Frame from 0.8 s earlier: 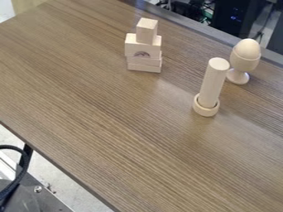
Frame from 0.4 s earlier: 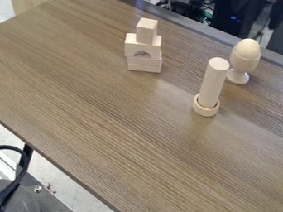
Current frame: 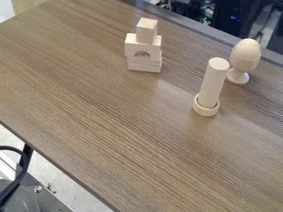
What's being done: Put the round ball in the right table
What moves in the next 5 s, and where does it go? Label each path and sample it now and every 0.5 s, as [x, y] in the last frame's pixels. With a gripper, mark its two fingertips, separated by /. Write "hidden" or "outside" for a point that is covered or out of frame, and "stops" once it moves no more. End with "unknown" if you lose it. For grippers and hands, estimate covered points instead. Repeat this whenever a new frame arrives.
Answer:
wooden egg-shaped ball: [246, 51] [246, 51] [246, 51] [246, 51] [246, 51] [246, 51] [246, 51] [246, 51] [246, 51] [244, 48] [234, 35]
black robot gripper: [242, 15]/[277, 26] [239, 20]/[273, 31] [235, 25]/[270, 37] [233, 28]/[267, 39] [233, 34]/[265, 45] [233, 33]/[266, 44] [232, 36]/[265, 48] [232, 40]/[263, 52] [233, 49]/[259, 57] [230, 46]/[256, 54] [222, 32]/[247, 40]

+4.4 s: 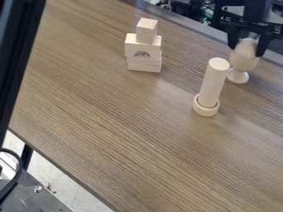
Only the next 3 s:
wooden egg-shaped ball: [245, 50] [236, 38] [227, 25] [217, 13] [210, 20] [202, 33] [195, 46]
wooden egg cup: [242, 64] [240, 63] [238, 62] [236, 61] stops
black robot gripper: [232, 49]/[258, 57] [223, 35]/[249, 43] [214, 22]/[239, 30] [206, 8]/[230, 16] [198, 17]/[222, 24] [190, 31]/[214, 38] [182, 45]/[207, 52]

